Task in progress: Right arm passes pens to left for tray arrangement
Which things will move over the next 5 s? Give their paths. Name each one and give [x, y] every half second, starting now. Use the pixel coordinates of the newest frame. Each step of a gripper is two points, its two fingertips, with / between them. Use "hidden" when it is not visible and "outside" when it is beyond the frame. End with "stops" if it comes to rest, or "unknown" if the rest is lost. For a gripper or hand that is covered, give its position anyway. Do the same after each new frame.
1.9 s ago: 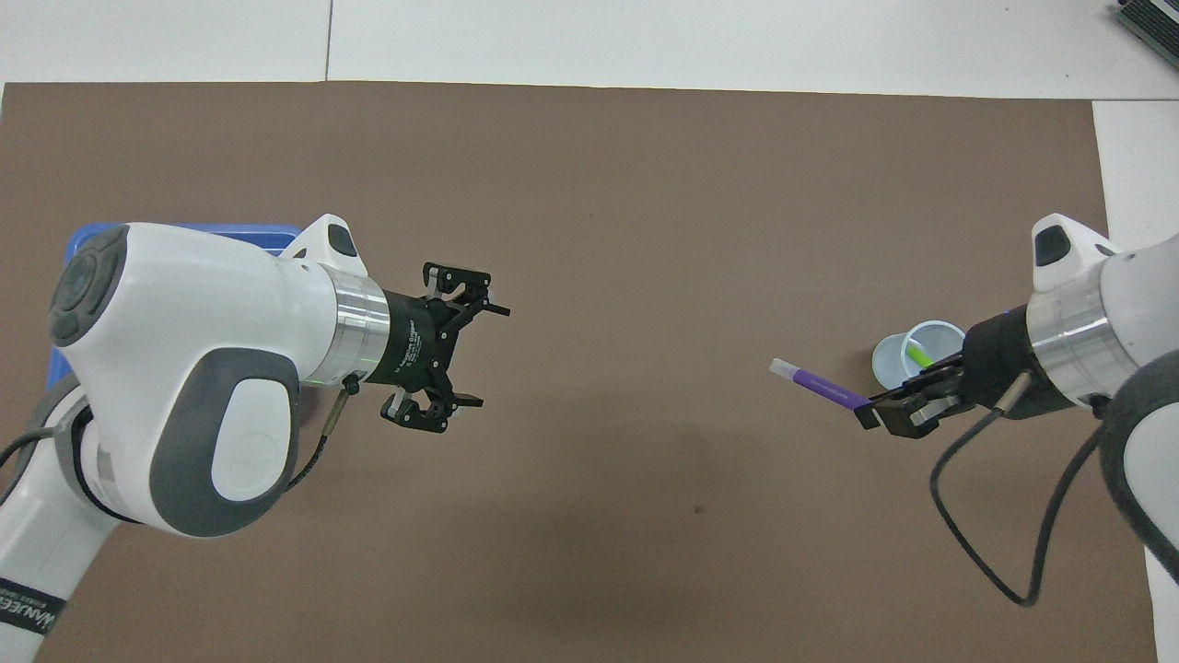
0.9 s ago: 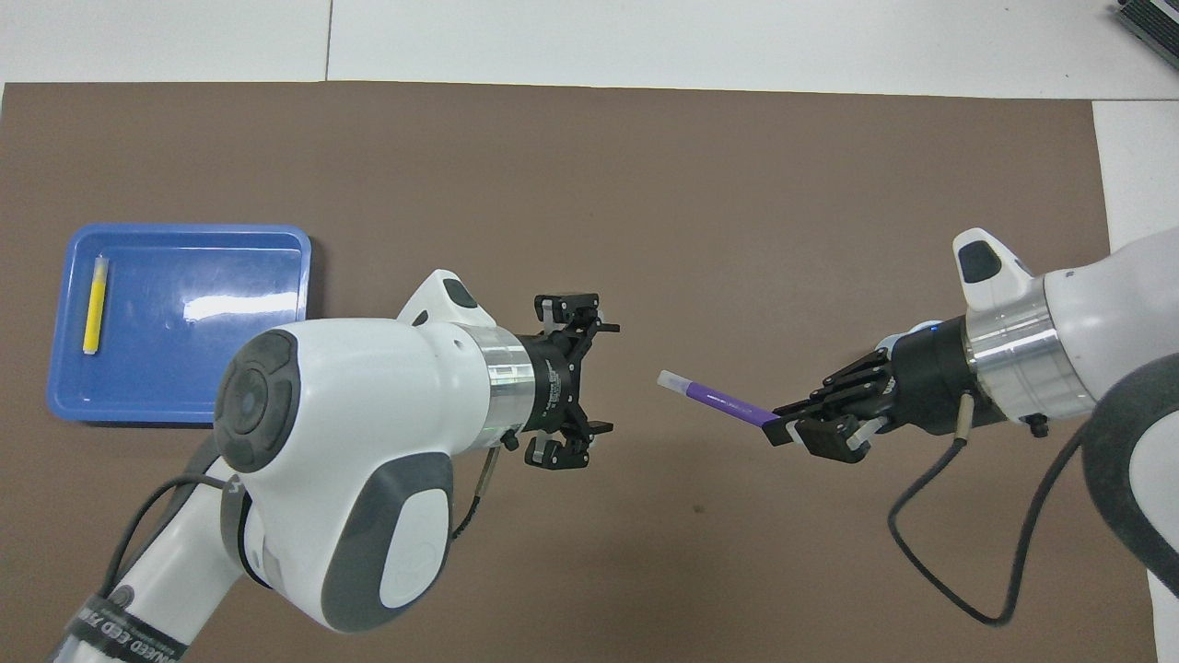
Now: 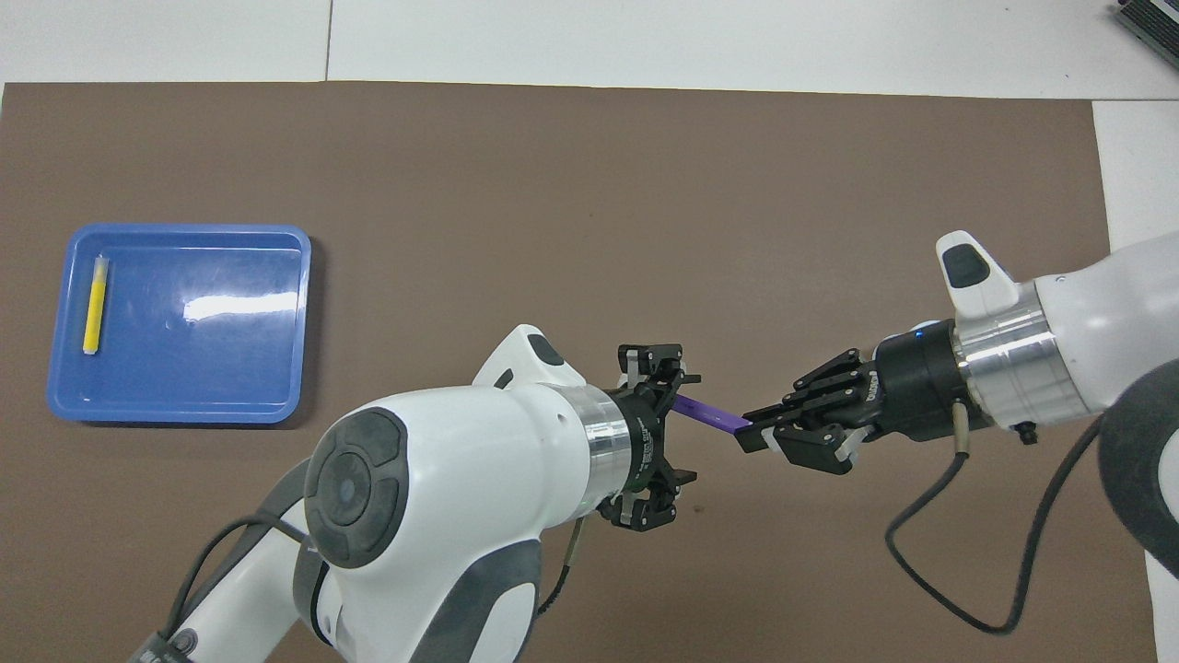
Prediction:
purple pen: [696, 409] [696, 410] [696, 411] [694, 417] [691, 422] [691, 424] [689, 423] [644, 401] [544, 360] [414, 334] [301, 345]
robot's left gripper: [692, 378]/[689, 468] [699, 378]/[698, 461] [704, 381]/[706, 450] [706, 393]/[706, 443] [708, 408]/[708, 426] [707, 407]/[706, 424] [706, 407]/[705, 425] [675, 396]/[674, 413] [564, 343]/[561, 359] [429, 325]/[423, 340] [311, 328]/[302, 340]
robot's right gripper: [748, 429]/[743, 441] [749, 429]/[743, 441] [749, 429]/[743, 441] [749, 429]/[743, 441] [749, 427]/[744, 440] [748, 427]/[743, 440] [749, 418]/[737, 442] [763, 402]/[732, 457] [821, 384]/[779, 436] [899, 365]/[843, 413] [946, 350]/[883, 393]

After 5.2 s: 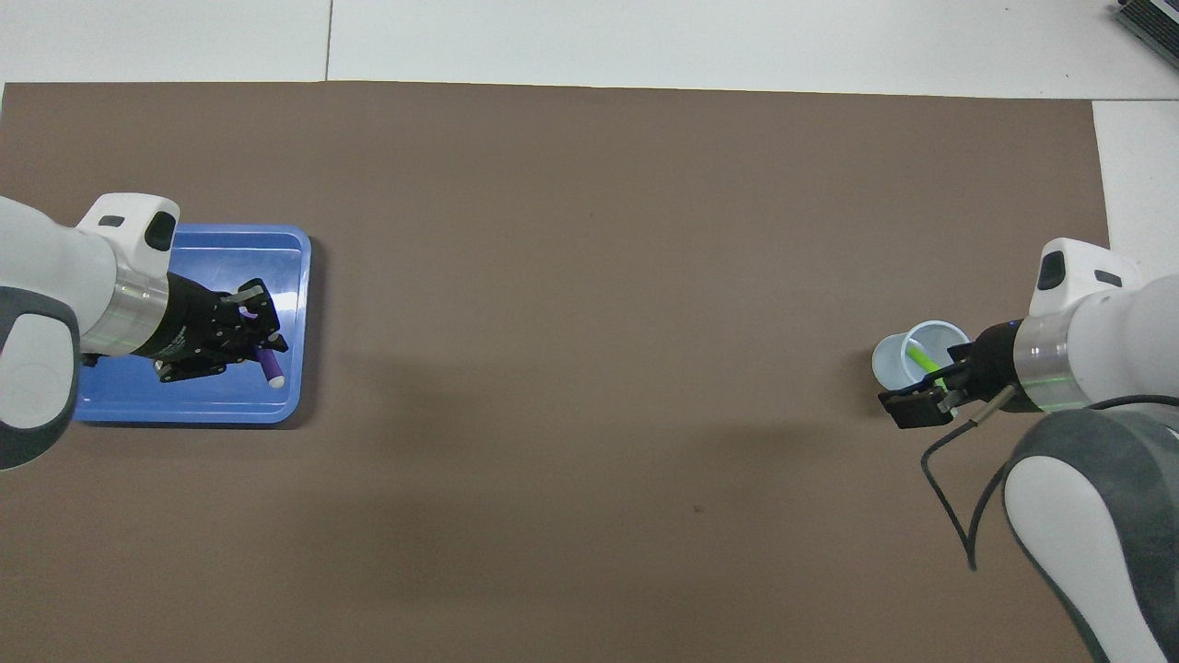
purple pen: [263, 352] [166, 344] [143, 332] [150, 316] [152, 312] [153, 311] [155, 311] [155, 311] [155, 311] hidden hidden
green pen: [927, 365] [927, 365] [927, 365] [927, 365] [927, 365] [927, 365] [927, 365] [927, 365] [927, 367] [930, 369] [949, 373]
robot's left gripper: [280, 341]/[269, 350] [181, 354]/[167, 357] [151, 342]/[138, 343] [163, 325]/[150, 325] [154, 317]/[142, 317] [172, 315]/[116, 317] [173, 301]/[106, 316] [222, 291]/[161, 327] [308, 291]/[252, 344] [407, 313]/[357, 378] [460, 328]/[420, 405]
robot's right gripper: [951, 357]/[888, 400] [987, 363]/[920, 402] [996, 367]/[929, 403] [993, 363]/[928, 397] [985, 362]/[923, 396] [987, 370]/[930, 400] [977, 374]/[934, 398] [964, 381]/[944, 392] [960, 383]/[949, 389] [966, 387]/[954, 394] [992, 391]/[979, 397]

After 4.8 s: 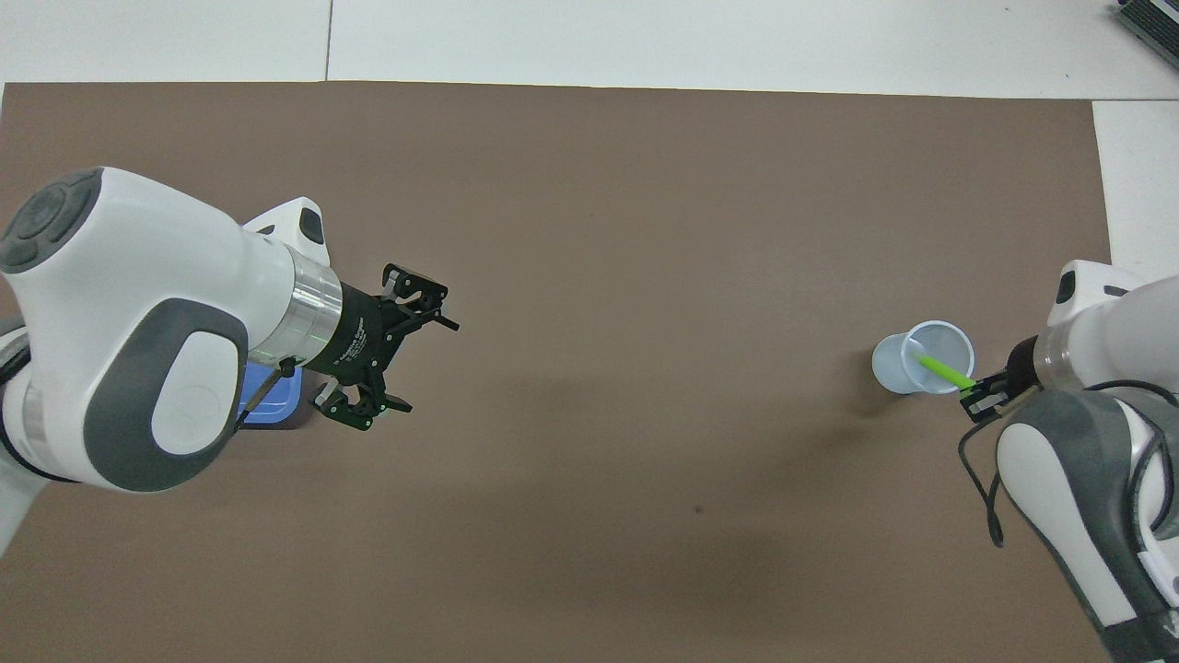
green pen: [941, 370] [966, 379] [972, 387] [925, 392] [852, 400] [786, 422] [742, 442] [723, 452] [717, 459] stops
robot's left gripper: [448, 324]/[405, 399] [507, 348]/[469, 427] [566, 366]/[532, 448] [562, 357]/[530, 440] [557, 349]/[530, 433] [561, 339]/[540, 425] [632, 375]/[620, 457] [692, 408]/[684, 494] [718, 419]/[714, 507] [713, 422]/[711, 494] [719, 421]/[719, 491]
robot's right gripper: [982, 388]/[970, 395] [1013, 396]/[1000, 404] [1038, 408]/[1025, 416] [980, 414]/[968, 423] [907, 419]/[897, 427] [836, 446]/[828, 456] [803, 463]/[797, 474] [784, 470]/[779, 481] [777, 473]/[772, 484] stops

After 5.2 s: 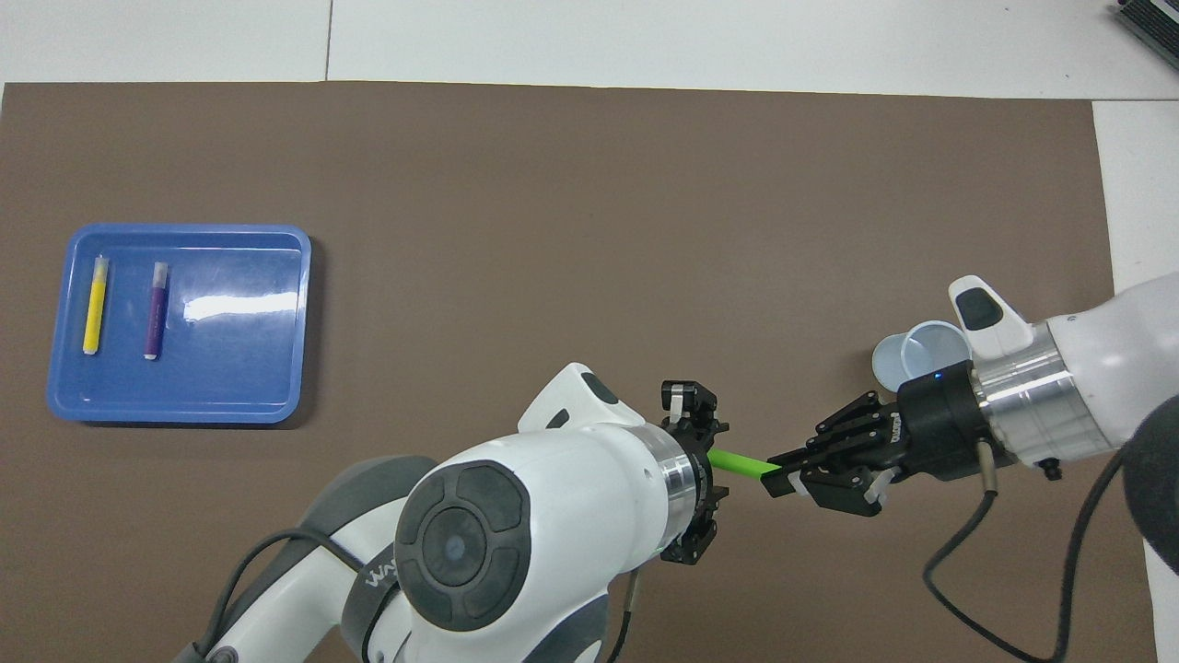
green pen: [715, 459] [713, 460] [711, 466] [711, 465] [703, 459] [621, 421] [472, 370] [344, 366] [245, 363] [173, 345] [189, 324]
robot's left gripper: [719, 425]/[720, 486] [720, 440]/[720, 471] [720, 450]/[720, 470] [720, 449]/[719, 469] [713, 447]/[713, 466] [631, 406]/[628, 424] [478, 354]/[471, 370] [354, 352]/[344, 365] [245, 356]/[231, 363] [177, 350]/[161, 352] [201, 326]/[187, 327]
robot's right gripper: [773, 473]/[769, 484] [773, 473]/[769, 485] [771, 470]/[768, 482] [771, 470]/[768, 482] [785, 439]/[768, 489] [822, 411]/[790, 464] [906, 373]/[848, 415] [987, 346]/[913, 386] [1055, 331]/[968, 363] [1090, 329]/[996, 351] [1090, 331]/[994, 337]

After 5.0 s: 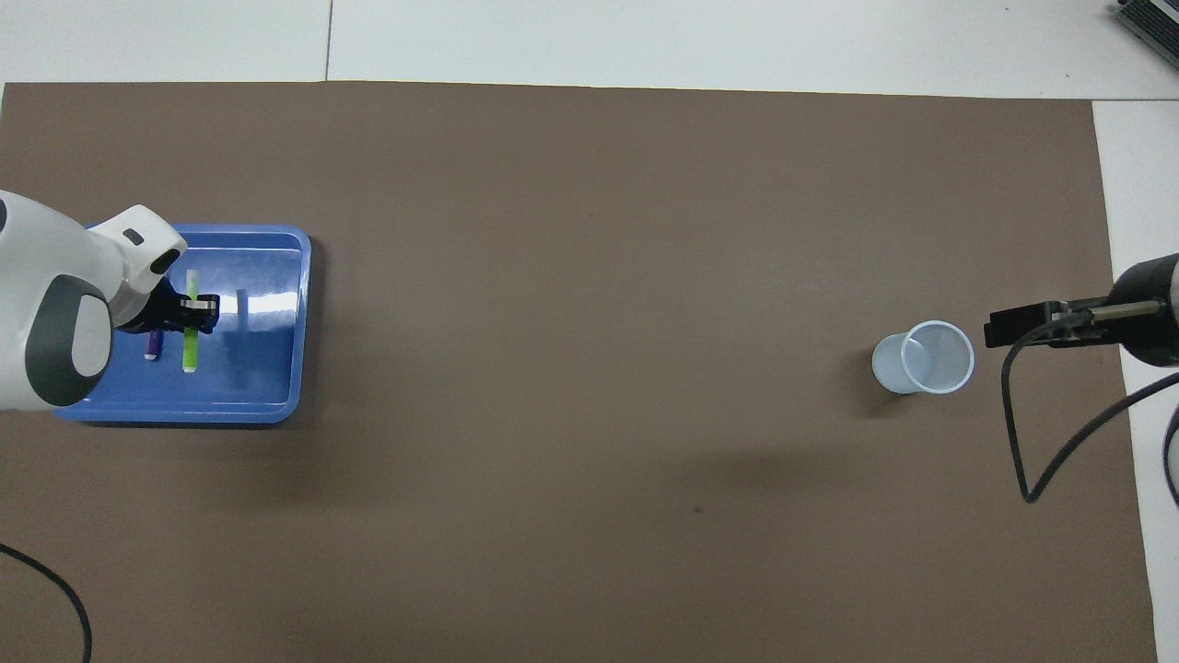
robot's left gripper: [205, 324]/[191, 325] [211, 311]/[197, 312] [212, 311]/[199, 313] [224, 310]/[190, 314] [231, 309]/[165, 319] [209, 321]/[138, 338] [198, 365]/[120, 386] [195, 413]/[108, 439] [278, 408]/[193, 450] [318, 356]/[248, 403] [334, 348]/[269, 405]
robot's right gripper: [1090, 331]/[994, 335] [1086, 334]/[992, 331] [1085, 328]/[991, 325] [1088, 324]/[994, 322] [1090, 323]/[996, 321] [1092, 323]/[997, 320] [1093, 322]/[998, 320] [1094, 321]/[999, 319] [1114, 302]/[1016, 300] [1121, 296]/[1022, 294] [1122, 296]/[1022, 293]

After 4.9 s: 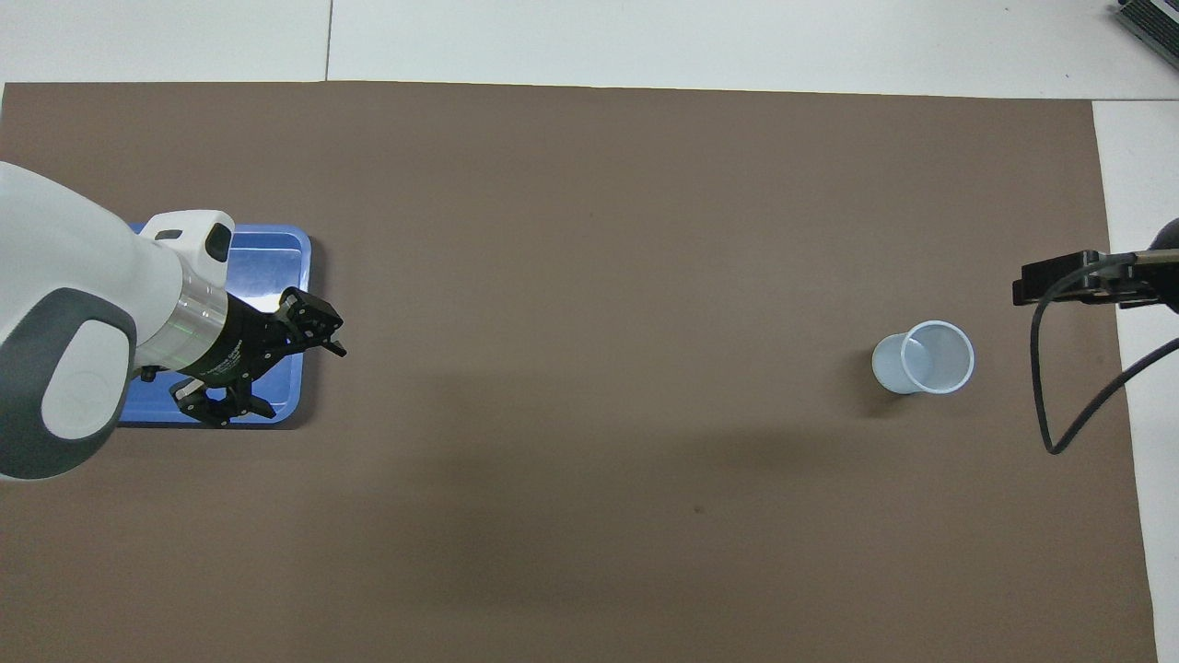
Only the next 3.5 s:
robot's left gripper: [336, 348]/[271, 405] [236, 363]/[148, 411] [106, 374]/outside [101, 351]/outside [116, 347]/[14, 373] [100, 346]/outside [94, 348]/outside [95, 340]/outside

